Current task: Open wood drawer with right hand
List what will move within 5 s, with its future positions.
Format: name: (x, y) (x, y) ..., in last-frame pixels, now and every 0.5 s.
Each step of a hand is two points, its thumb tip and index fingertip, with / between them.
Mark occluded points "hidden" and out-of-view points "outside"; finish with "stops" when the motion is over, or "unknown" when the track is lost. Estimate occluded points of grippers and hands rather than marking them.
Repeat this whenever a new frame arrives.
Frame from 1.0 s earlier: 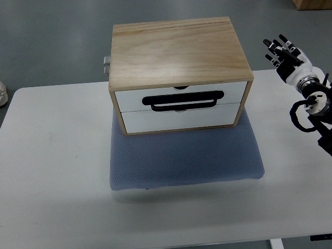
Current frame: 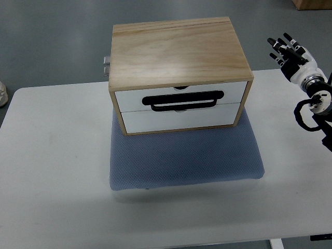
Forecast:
black and white robot hand: (269, 40)/(285, 34) (273, 38)/(288, 32) (275, 37)/(290, 31) (284, 21)/(297, 14) (284, 12)/(291, 1) (248, 35)/(234, 3) (218, 83)/(183, 44) (218, 124)/(180, 94) (209, 122)/(175, 91) (207, 127)/(176, 96) (205, 130)/(178, 100)

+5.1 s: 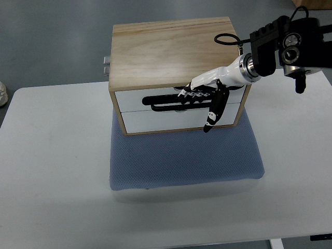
white-front wooden drawer with black handle: (181, 95) (182, 100) (183, 104) (184, 108) (185, 113) (186, 115) stops
black and white robot hand: (205, 131)/(178, 101) (208, 138)/(177, 110) (212, 146)/(177, 120) (217, 155)/(179, 130) (222, 165)/(181, 140) (225, 168)/(181, 142) (224, 167)/(178, 140) (201, 118)/(157, 84) outside outside outside

